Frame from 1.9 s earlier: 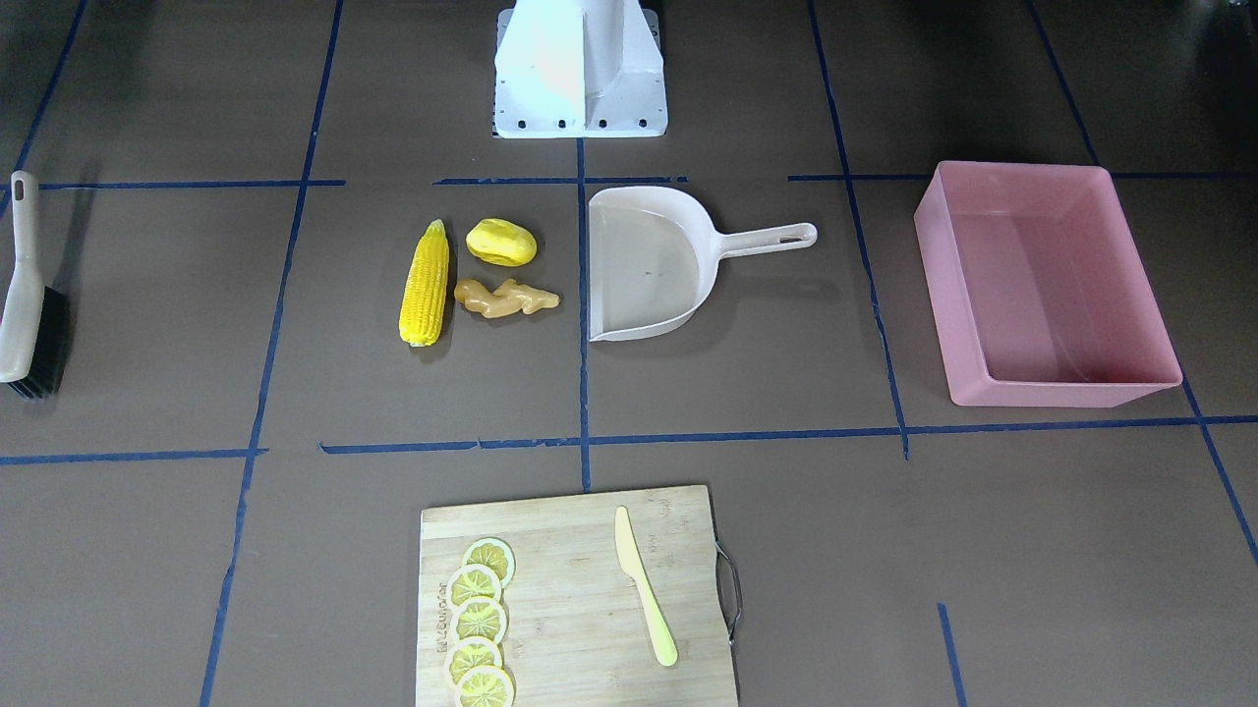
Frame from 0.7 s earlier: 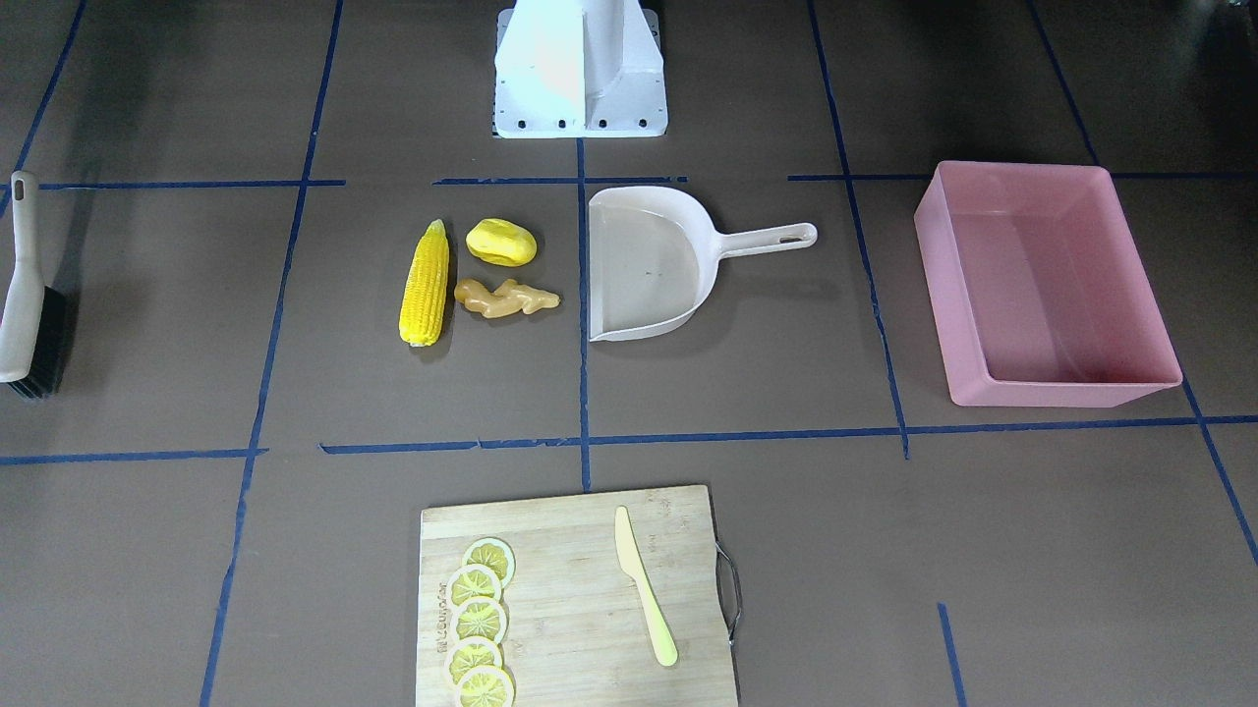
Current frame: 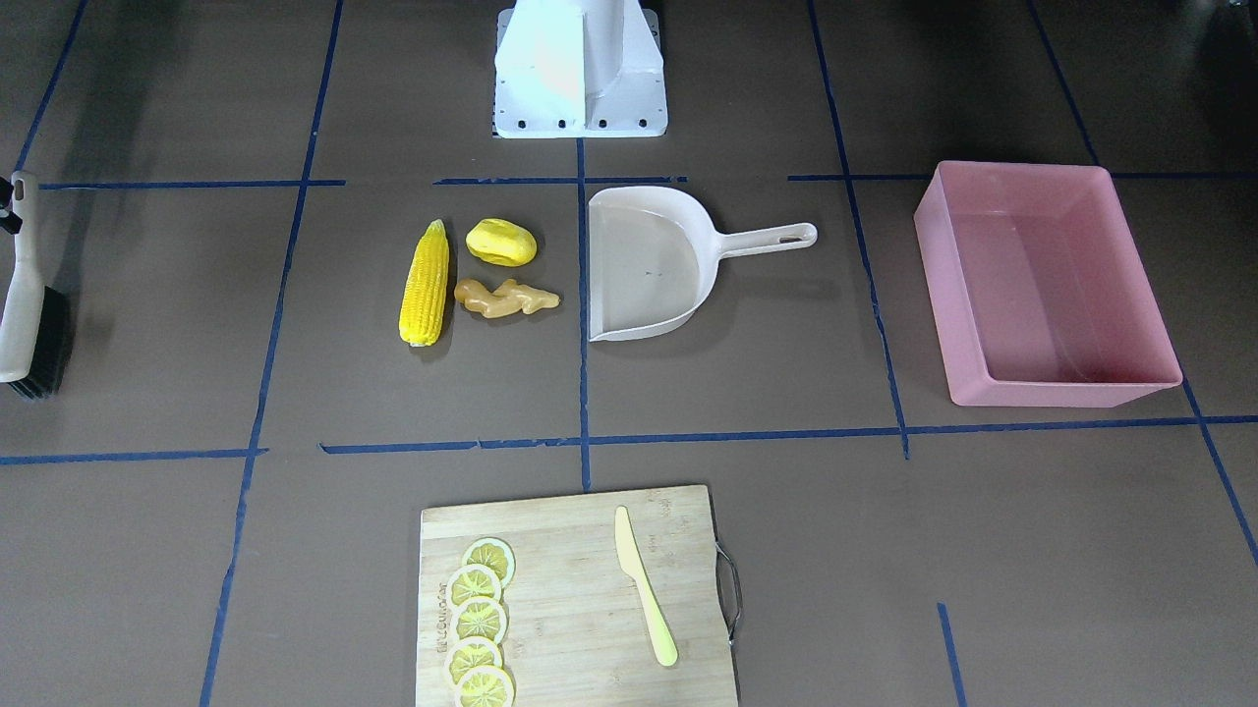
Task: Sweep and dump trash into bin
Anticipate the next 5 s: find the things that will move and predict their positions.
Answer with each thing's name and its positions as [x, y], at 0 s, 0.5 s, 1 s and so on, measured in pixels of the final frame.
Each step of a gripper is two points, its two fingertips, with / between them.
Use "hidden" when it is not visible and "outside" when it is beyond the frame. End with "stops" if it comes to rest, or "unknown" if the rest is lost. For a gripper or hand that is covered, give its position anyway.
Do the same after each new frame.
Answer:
robot's left gripper: outside outside outside outside outside outside outside [1230, 347]/[1148, 294] [1010, 324]/[957, 258] [865, 290]/[837, 223] [780, 275]/[760, 212]
robot's right gripper: outside [41, 244]/outside [60, 247]/outside [44, 259]/[21, 262] [33, 264]/[12, 267] [30, 267]/[8, 270] stops

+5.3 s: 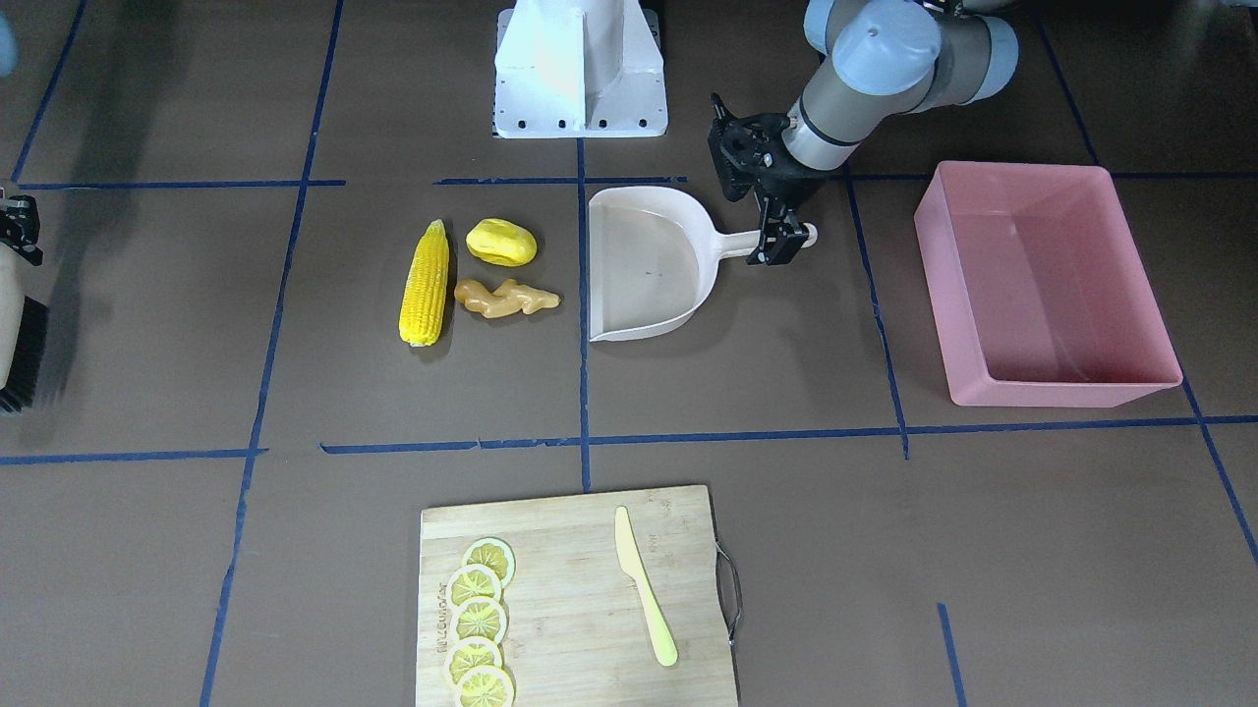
white brush with black bristles: [8, 324] [8, 324] [8, 324] [8, 324] [8, 324] [8, 324] [9, 324] [14, 323] [58, 312] [152, 293] [272, 269]
beige dustpan: [660, 261] [660, 260] [660, 258] [661, 261] [662, 268] [664, 277] [664, 286] stops
robot's left gripper: [751, 268]/[733, 209] [735, 266]/[722, 212] [732, 271]/[720, 221] [736, 273]/[726, 235] [742, 276]/[738, 257] [744, 285]/[741, 266] [740, 301]/[737, 282] stops
robot's right gripper: [24, 269]/[2, 272] [24, 269]/[2, 272] [24, 269]/[3, 272] [24, 269]/[2, 272] [24, 269]/[2, 272] [25, 269]/[3, 272] [25, 269]/[4, 272] [27, 269]/[6, 271] [58, 262]/[37, 265] [186, 230]/[168, 232] [304, 213]/[286, 214]

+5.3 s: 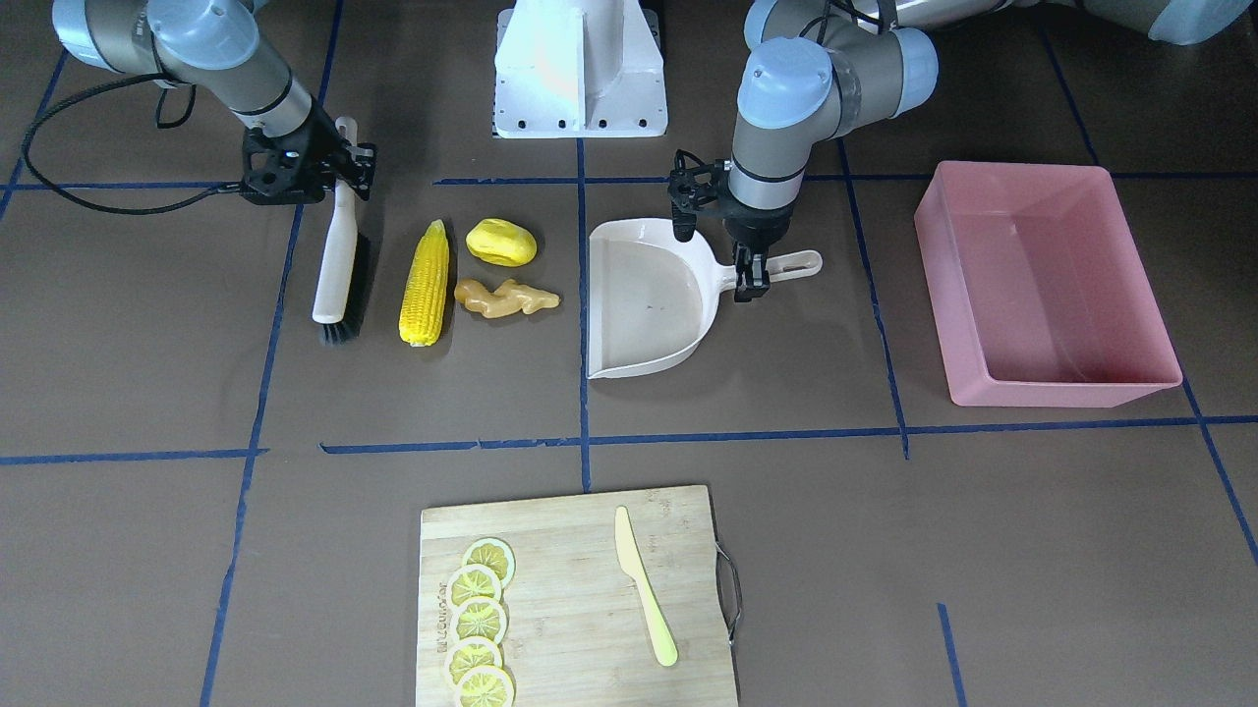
white brush with black bristles: [340, 255] [398, 241] [448, 245] [482, 247] [502, 246] [524, 247] [547, 249] [563, 251] [575, 253] [586, 254] [596, 253]
yellow corn cob: [425, 287] [437, 285] [482, 286] [516, 286] [535, 283] [555, 288] [576, 294] [592, 297] [606, 299] [621, 300] [632, 301]
yellow toy potato: [501, 242] [501, 242] [525, 240] [548, 238] [567, 236] [588, 237] [610, 239] [627, 240] [639, 241] [651, 241] [659, 242]
tan ginger root: [505, 298] [510, 298] [549, 302] [574, 306] [582, 310] [599, 311] [618, 312] [633, 311] [647, 310] [660, 309] [671, 308]
robot's right gripper: [358, 206]/[341, 206] [421, 194]/[403, 195] [468, 202]/[451, 203] [505, 208]/[487, 209] [523, 203]/[506, 204] [543, 200]/[526, 201] [569, 206]/[552, 207] [584, 204]/[567, 205] [602, 210]/[585, 211] [609, 216]/[592, 218] [617, 210]/[600, 213]

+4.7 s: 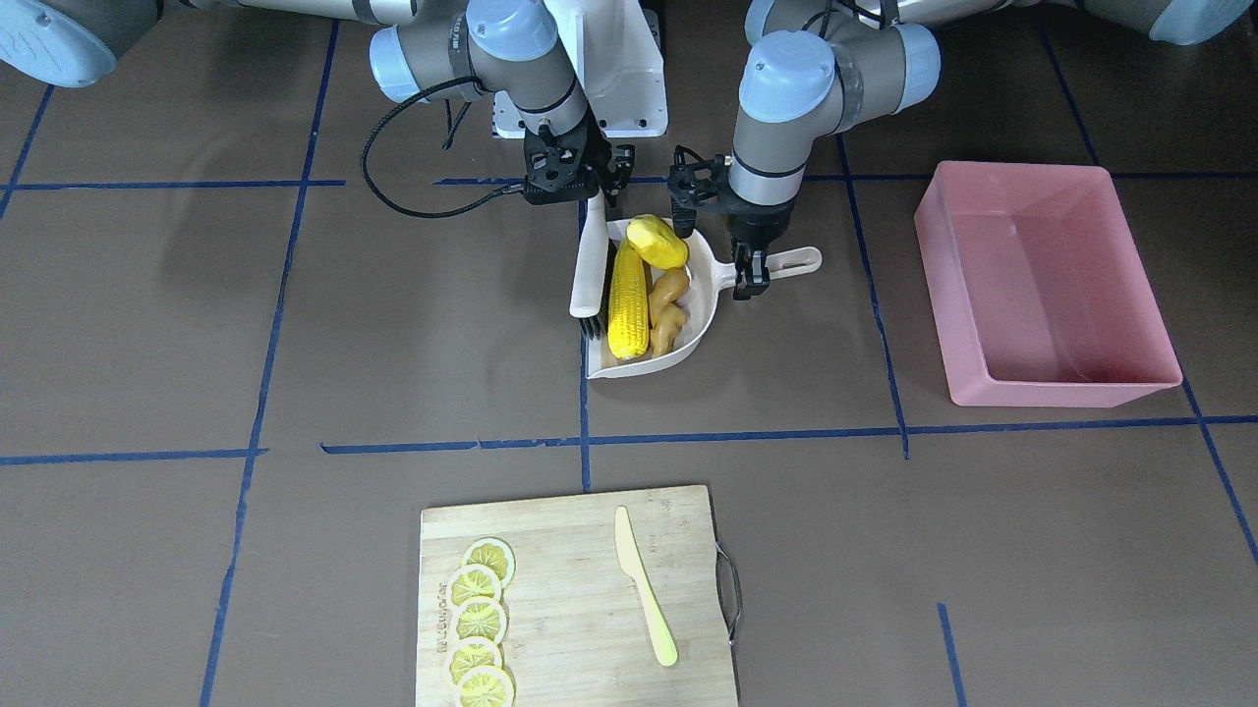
white brush with black bristles: [592, 255] [599, 252] [597, 248] [579, 243] [561, 239] [541, 240] [516, 252] [511, 254] [507, 256] stops
beige dustpan: [662, 295] [662, 295] [662, 295] [662, 295] [662, 295] [662, 295] [671, 294] [725, 291] [778, 288] [884, 268] [1001, 249]
yellow corn cob: [627, 300] [635, 302] [640, 302] [637, 302] [633, 302] [631, 302] [640, 302] [696, 300] [752, 297] [859, 278] [975, 259]
yellow toy potato: [657, 242] [661, 243] [663, 243] [658, 243] [652, 243] [649, 243] [657, 242] [706, 234] [756, 227] [862, 208] [980, 193]
tan ginger root: [666, 308] [675, 307] [680, 306] [680, 306] [680, 306] [680, 306] [689, 306] [745, 301] [801, 296] [909, 279] [1026, 263]
robot's left gripper: [740, 305]/[738, 286] [741, 306]/[738, 287] [741, 305]/[738, 286] [740, 305]/[738, 286] [741, 305]/[738, 286] [741, 305]/[738, 286] [745, 307]/[742, 287] [768, 307]/[761, 287] [850, 293]/[839, 270] [979, 274]/[968, 251] [1116, 259]/[1106, 235]
robot's right gripper: [612, 214]/[595, 216] [621, 208]/[605, 211] [619, 200]/[602, 204] [604, 195]/[588, 198] [598, 191]/[581, 194] [558, 195]/[540, 196] [525, 209]/[507, 210] [518, 211]/[500, 212] [517, 211]/[500, 212] stops

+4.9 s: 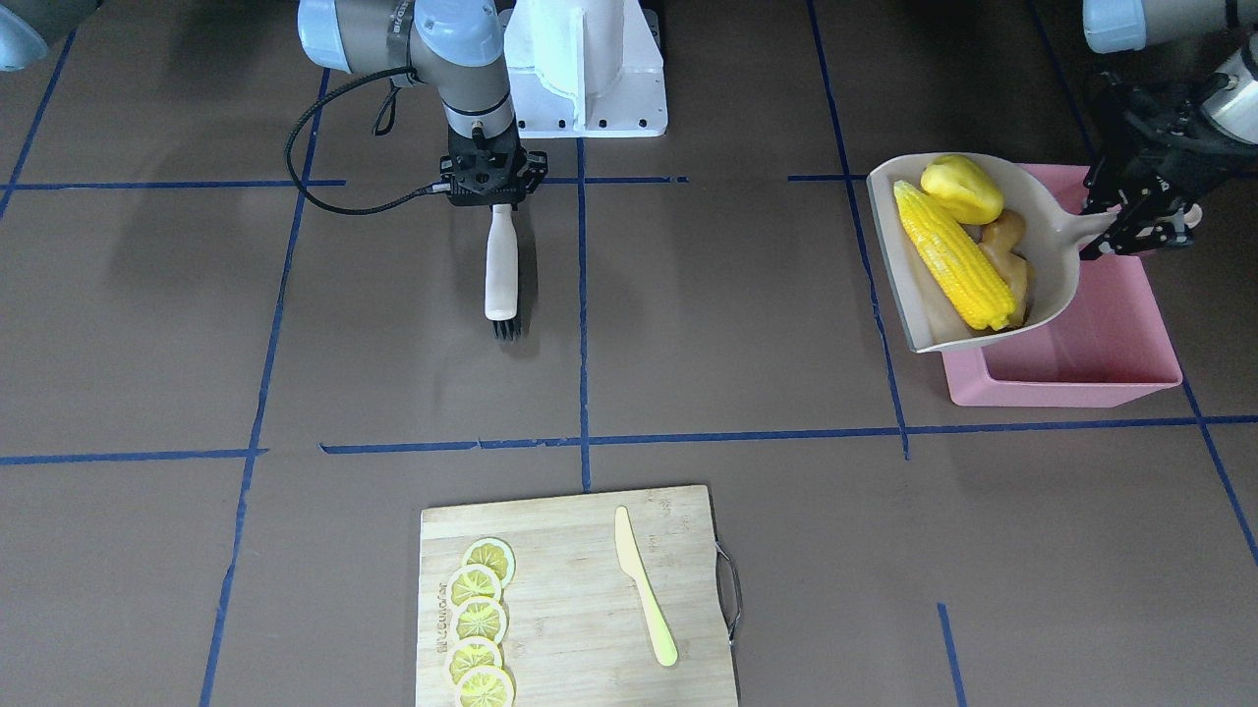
beige dustpan: [981, 247] [1054, 254] [1128, 260] [1154, 258] [1166, 254] [1178, 251] [1190, 251] [1199, 253] stops
yellow corn cob: [955, 257] [1029, 263] [1102, 270] [1096, 290] [1066, 314] [1036, 339] [1015, 342] [1005, 341] [998, 343] stops
yellow toy potato: [961, 190] [1032, 198] [1103, 206] [1122, 206] [1126, 202] [1131, 199] [1141, 201] [1149, 204] [1154, 208] [1126, 212] [1044, 219]
tan ginger root: [1006, 261] [1077, 266] [1148, 272] [1170, 269] [1177, 264] [1185, 259] [1172, 259] [1129, 282] [1073, 319] [1038, 342] [1038, 342]
robot's left gripper: [1083, 263]/[1072, 239] [1189, 267]/[1180, 243] [1234, 282]/[1223, 259] outside outside outside outside outside outside outside outside

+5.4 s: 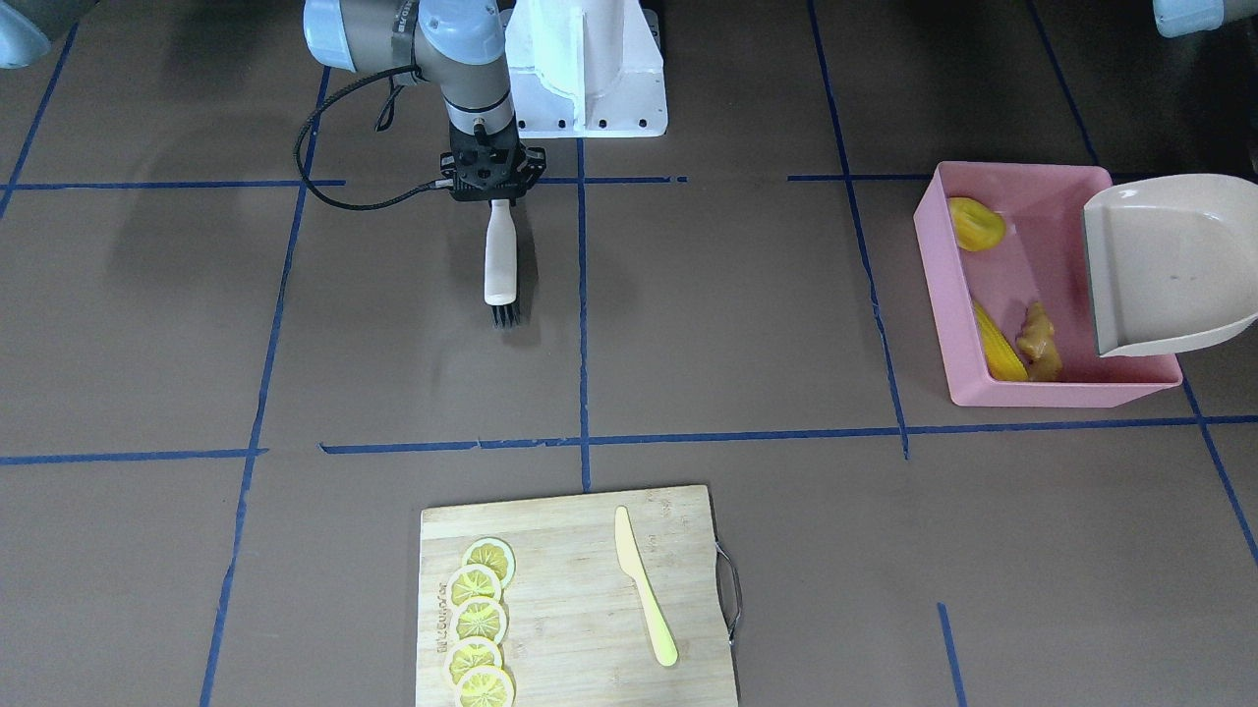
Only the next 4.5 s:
white brush with black bristles: [501, 249] [501, 249] [502, 249] [503, 248] [500, 253] [495, 261] stops
beige dustpan: [1189, 261] [1134, 247] [1068, 247] [994, 255] [895, 259] [784, 261] [715, 264] [668, 267] stops
robot's left gripper: outside outside/[1252, 234] [1224, 241]/[1209, 219] [1131, 251]/[1115, 230] [980, 256]/[966, 235] [876, 254]/[865, 234] [790, 263]/[782, 243] [746, 269]/[741, 250] [746, 282]/[743, 263] [746, 288]/[741, 259]

